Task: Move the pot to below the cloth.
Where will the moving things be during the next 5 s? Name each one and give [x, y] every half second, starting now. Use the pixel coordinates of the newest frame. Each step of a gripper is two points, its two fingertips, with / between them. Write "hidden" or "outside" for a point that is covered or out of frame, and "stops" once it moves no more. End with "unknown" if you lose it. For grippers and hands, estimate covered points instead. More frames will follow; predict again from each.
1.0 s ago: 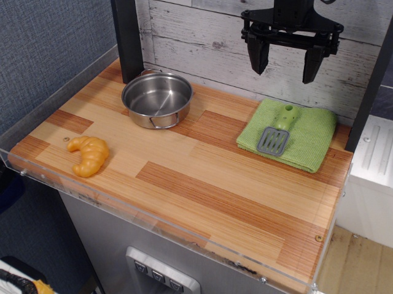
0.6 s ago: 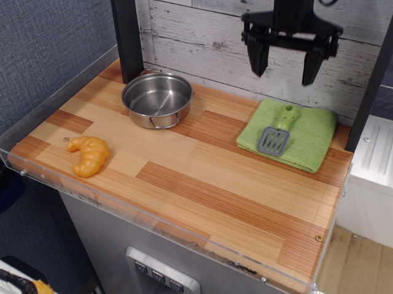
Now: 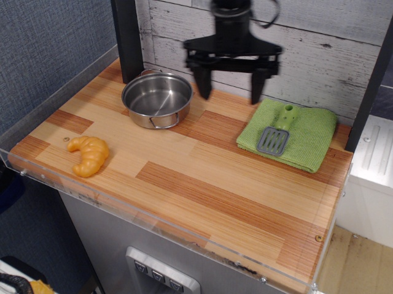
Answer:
silver pot: [157, 100] [157, 100] [157, 100] [157, 100] [159, 99] [166, 98] [178, 96] [187, 96] [198, 94] [235, 118] [278, 149]
black robot gripper: [206, 100]/[254, 105] [148, 110]/[197, 110] [132, 111]/[176, 103] [119, 113]/[159, 100] [122, 119]/[153, 108] [134, 122]/[150, 114] [146, 118]/[155, 113] [153, 115]/[162, 110] [158, 113]/[168, 108] [192, 133]/[202, 129] [229, 159]/[241, 156]

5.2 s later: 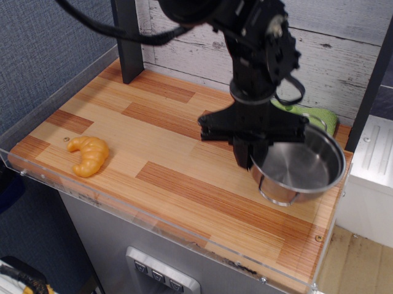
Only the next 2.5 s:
silver pot: [295, 162] [284, 180] [278, 188] [279, 193] stops
black robot gripper: [244, 169]/[257, 167] [234, 187]/[246, 186] [228, 195]/[240, 195] [223, 204]/[243, 204] [211, 203]/[251, 204] [209, 173]/[260, 177]

